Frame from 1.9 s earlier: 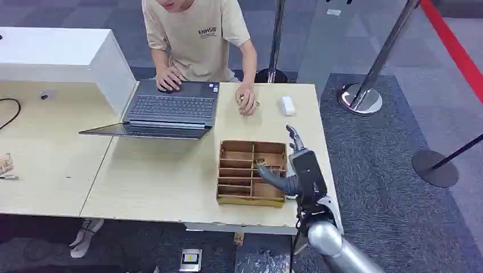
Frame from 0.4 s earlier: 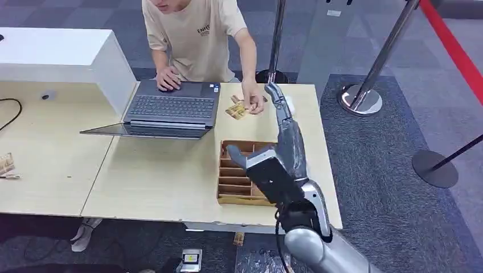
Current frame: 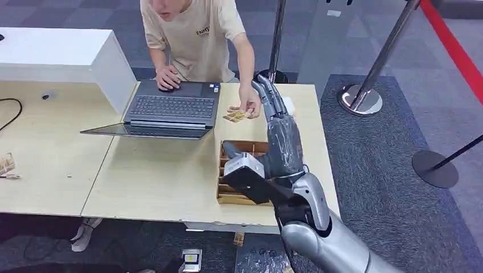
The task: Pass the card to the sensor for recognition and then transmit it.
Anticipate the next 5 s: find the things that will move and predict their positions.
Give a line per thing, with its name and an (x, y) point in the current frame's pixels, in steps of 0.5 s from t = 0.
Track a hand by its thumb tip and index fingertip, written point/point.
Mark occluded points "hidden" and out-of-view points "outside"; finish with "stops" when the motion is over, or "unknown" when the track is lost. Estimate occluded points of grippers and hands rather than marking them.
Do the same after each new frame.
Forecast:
yellow patterned card: (235, 115) (238, 117) (240, 124) (237, 142) hidden (226, 138) (225, 138) (239, 139) (281, 147) (324, 160) (323, 166)
brown patterned card: hidden hidden hidden (257, 101) (257, 101) (257, 101) (249, 106) (244, 111) stops
five-fingered robot hand: (226, 144)/(253, 82) (224, 141)/(235, 83) (231, 143)/(231, 95) (235, 152)/(230, 104) (233, 148)/(228, 122) (226, 142)/(222, 133) (222, 141)/(218, 133) (237, 142)/(234, 135) (276, 149)/(274, 143) (315, 162)/(314, 154) (314, 167)/(313, 160)
human hand on the left: (183, 79)/(180, 84) (183, 79)/(179, 84) (183, 79)/(180, 84) (182, 79)/(179, 84) (181, 79)/(178, 84) (183, 79)/(179, 85) (185, 79)/(182, 85) (185, 79)/(182, 83) (175, 81)/(171, 88) (160, 83)/(157, 95) (164, 82)/(161, 94)
human hand on the right: (242, 112)/(248, 116) (242, 112)/(248, 118) (235, 118)/(244, 125) (235, 129)/(243, 137) (235, 130)/(242, 138) (236, 108)/(238, 116) (238, 100)/(240, 108) (238, 104)/(242, 111) stops

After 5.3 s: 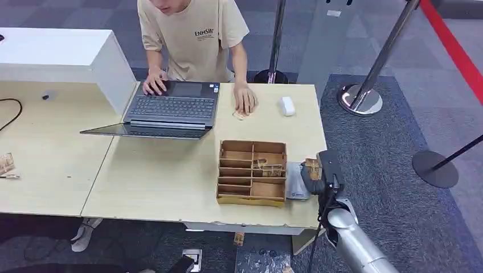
yellow patterned card: (314, 169) hidden hidden hidden hidden (271, 100) (242, 84) (227, 100) (231, 104) stops
brown patterned card: (242, 112) (240, 111) (239, 110) hidden hidden (235, 89) hidden hidden hidden hidden hidden
wooden compartment organizer: (252, 173) (245, 172) (239, 171) stops
grey card reader: (298, 181) (290, 181) (284, 181) stops
five-fingered robot hand: (304, 170)/(304, 164) (296, 172)/(296, 166) (290, 175)/(291, 168) (289, 173)/(290, 166) (284, 146)/(285, 139) (268, 106)/(266, 98) (242, 89)/(238, 80) (229, 105)/(225, 94) (233, 108)/(230, 99) (239, 108)/(235, 98) (242, 127)/(241, 108)
human hand on the left: (167, 79)/(165, 90) (179, 80)/(178, 86) (183, 81)/(180, 86) stops
human hand on the right: (237, 105)/(241, 112) (234, 106)/(238, 112) (230, 105)/(236, 112) (226, 96)/(230, 105) (230, 86)/(231, 90) (237, 84)/(239, 89) (241, 84)/(245, 90) (241, 88)/(245, 95) (235, 100)/(240, 108) (223, 115)/(229, 122) (227, 110)/(231, 117)

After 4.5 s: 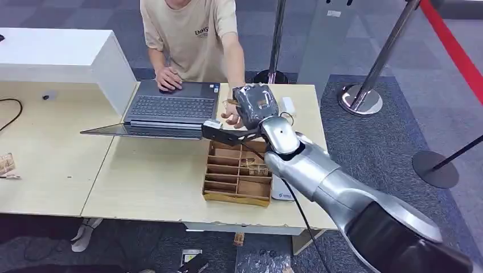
five-fingered robot hand: (239, 108)/(235, 98) (242, 127)/(241, 108) (246, 146)/(248, 118) (250, 157)/(253, 131) (255, 163)/(257, 147) (256, 161)/(262, 124) (260, 161)/(263, 141) (262, 161)/(265, 141) (261, 162)/(265, 129) (260, 164)/(264, 134) (258, 168)/(262, 146)
human hand on the right: (223, 115)/(229, 122) (227, 110)/(231, 117) (232, 105)/(234, 112) (231, 100)/(234, 106) (229, 94)/(232, 100) (235, 92)/(239, 100) (238, 93)/(241, 100) (238, 94)/(242, 99) (237, 93)/(241, 98) (236, 94)/(241, 100) (234, 95)/(241, 103)

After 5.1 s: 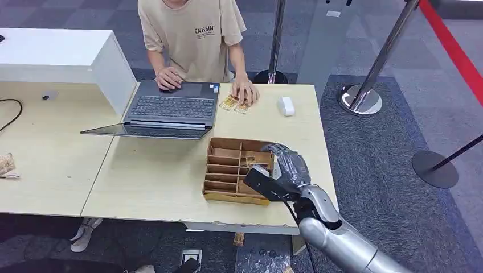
wooden compartment organizer: (239, 171) (239, 171) (240, 171) (239, 171) (237, 171) (234, 170) (229, 170) stops
five-fingered robot hand: (258, 169)/(261, 149) (263, 170)/(266, 159) (264, 170)/(268, 159) (262, 170)/(266, 157) (258, 168)/(264, 157) (253, 169)/(259, 158) (248, 170)/(253, 160) (246, 170)/(251, 161) (246, 169)/(249, 162) (245, 166)/(248, 158) (241, 163)/(245, 142)

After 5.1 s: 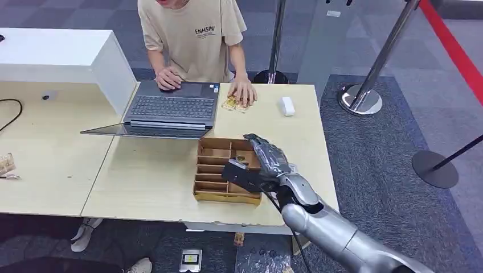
five-fingered robot hand: (240, 163)/(244, 136) (239, 163)/(243, 136) (236, 164)/(239, 139) (234, 166)/(235, 143) (234, 168)/(235, 149) (235, 170)/(237, 158) (235, 170)/(238, 162) (236, 172)/(238, 164) (236, 175)/(238, 166) (236, 177)/(238, 168) (235, 175)/(238, 155)

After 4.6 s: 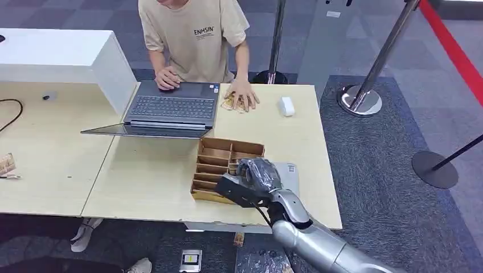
five-fingered robot hand: (236, 177)/(239, 168) (235, 174)/(238, 152) (233, 172)/(238, 136) (231, 163)/(236, 128) (229, 160)/(233, 132) (228, 158)/(232, 138) (229, 156)/(232, 144) (226, 160)/(233, 126) (221, 165)/(226, 126) (224, 171)/(229, 132) (227, 170)/(228, 129)
human hand on the right: (226, 97)/(235, 107) (229, 99)/(235, 106) (232, 100)/(235, 106) (232, 100)/(235, 106) (232, 100)/(235, 106) (232, 100)/(235, 106) (232, 100)/(235, 106) (222, 121)/(229, 128) (219, 138)/(228, 146) (224, 127)/(228, 135) (231, 103)/(233, 108)

